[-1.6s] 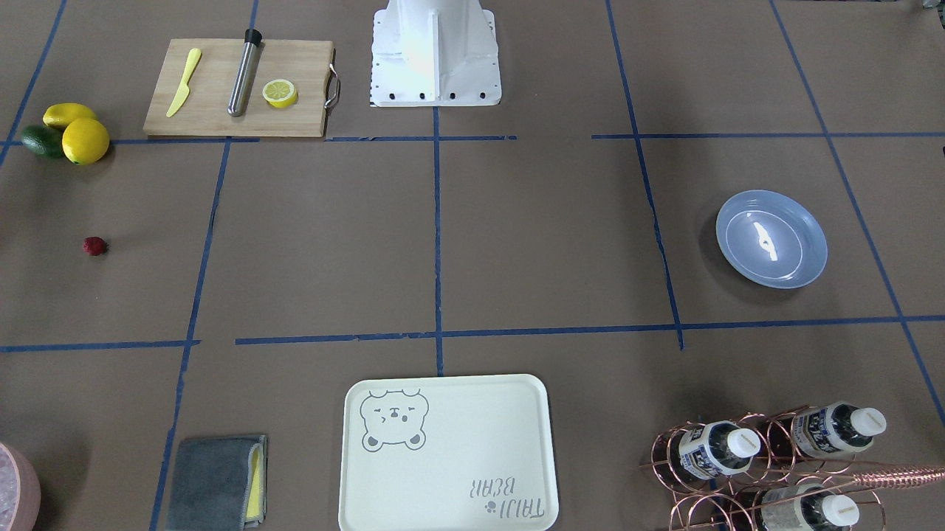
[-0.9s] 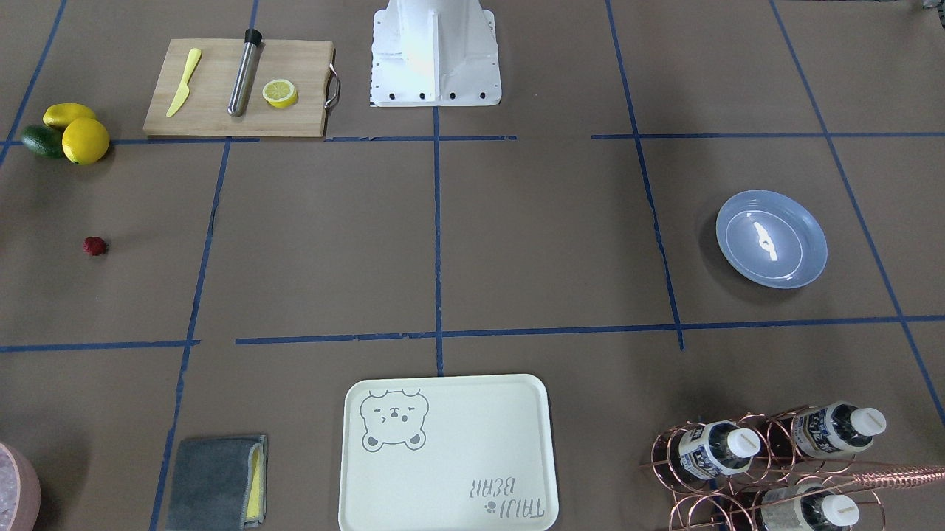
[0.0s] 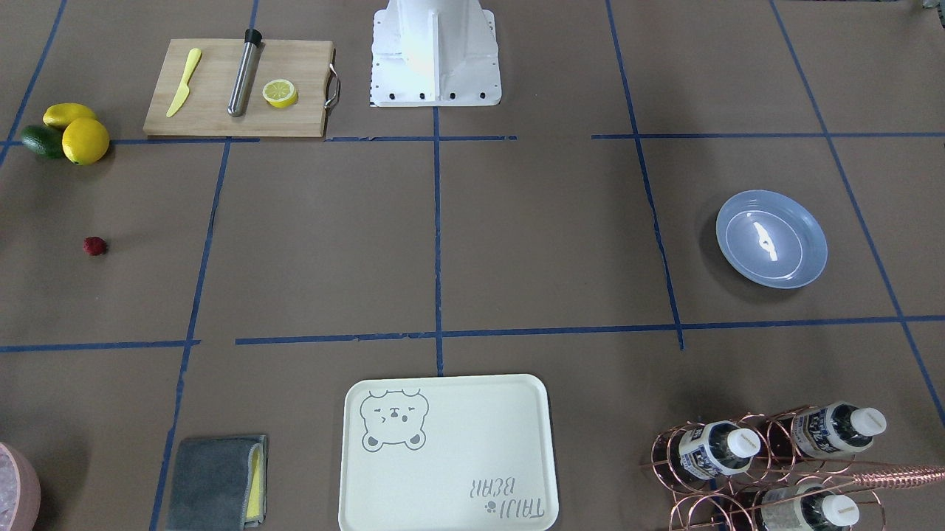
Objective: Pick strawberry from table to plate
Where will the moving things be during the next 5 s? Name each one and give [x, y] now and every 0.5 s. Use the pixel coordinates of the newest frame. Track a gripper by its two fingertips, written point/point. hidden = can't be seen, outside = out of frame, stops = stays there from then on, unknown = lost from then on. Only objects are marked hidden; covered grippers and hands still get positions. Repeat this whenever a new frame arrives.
blue plate: [771, 239] [771, 239] [771, 239] [771, 239] [771, 239] [771, 239] [750, 234] [649, 227] [528, 220] [451, 216] [430, 217]
robot's left gripper: outside/[944, 151] outside/[919, 161] [918, 211]/[868, 199] [870, 241]/[823, 230] [844, 247]/[799, 233] [832, 248]/[795, 236] [803, 245]/[799, 244] [744, 238]/[742, 238] [590, 223]/[588, 223] [488, 215]/[485, 214] [478, 219]/[476, 218]

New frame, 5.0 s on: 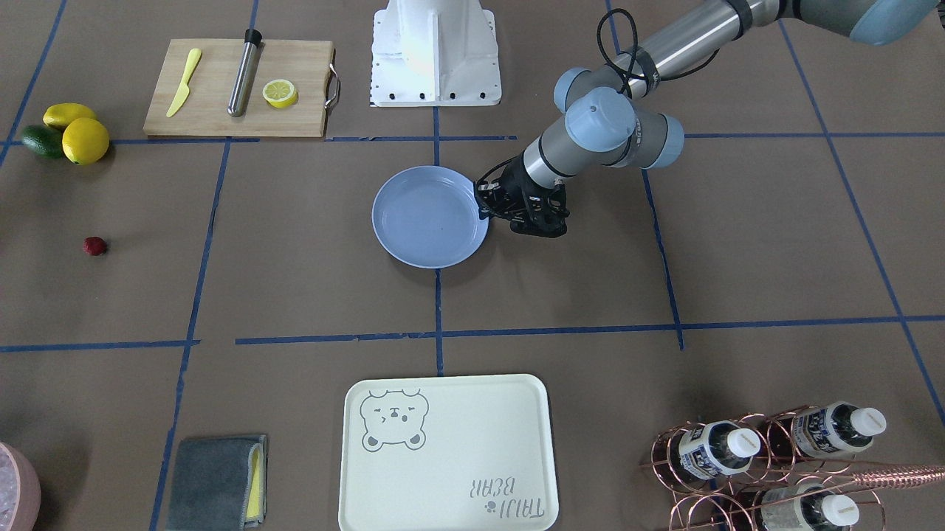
red strawberry: [94, 246] [94, 246] [94, 246] [94, 246] [94, 246] [94, 246] [94, 246] [94, 246] [139, 233] [201, 217] [345, 201]
robot's left gripper: [478, 219]/[476, 218] [477, 216]/[475, 216] [480, 218]/[475, 217] [498, 220]/[462, 213] [509, 219]/[472, 212] [512, 219]/[474, 211] [512, 219]/[475, 212] [512, 219]/[475, 212] [513, 218]/[476, 211] [541, 226]/[504, 217] [621, 255]/[582, 243]
robot's right gripper: outside outside outside [5, 185]/outside [71, 217]/[12, 226] [115, 242]/[61, 248] [123, 245]/[73, 249] [114, 248]/[82, 251] [120, 239]/[101, 241] [220, 220]/[202, 222] [386, 194]/[369, 195]

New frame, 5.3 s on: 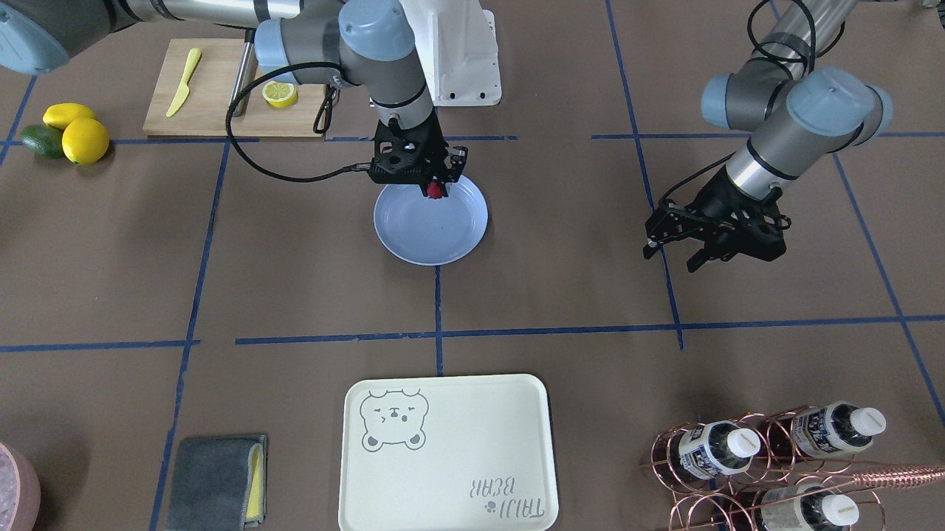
red strawberry: [434, 190] [437, 206] [433, 212] stops
robot's left gripper: [681, 269]/[641, 257] [709, 273]/[666, 259] [709, 272]/[666, 258] [709, 272]/[665, 258] [709, 272]/[665, 258] [710, 272]/[666, 258] [747, 267]/[702, 251] [879, 256]/[822, 239] outside outside outside
robot's right gripper: [443, 196]/[426, 196] [447, 213]/[430, 211] [440, 219]/[423, 217] [437, 225]/[421, 222] [443, 224]/[418, 221] [452, 220]/[406, 214] [386, 205]/[336, 200] [189, 213]/[130, 216] outside outside outside

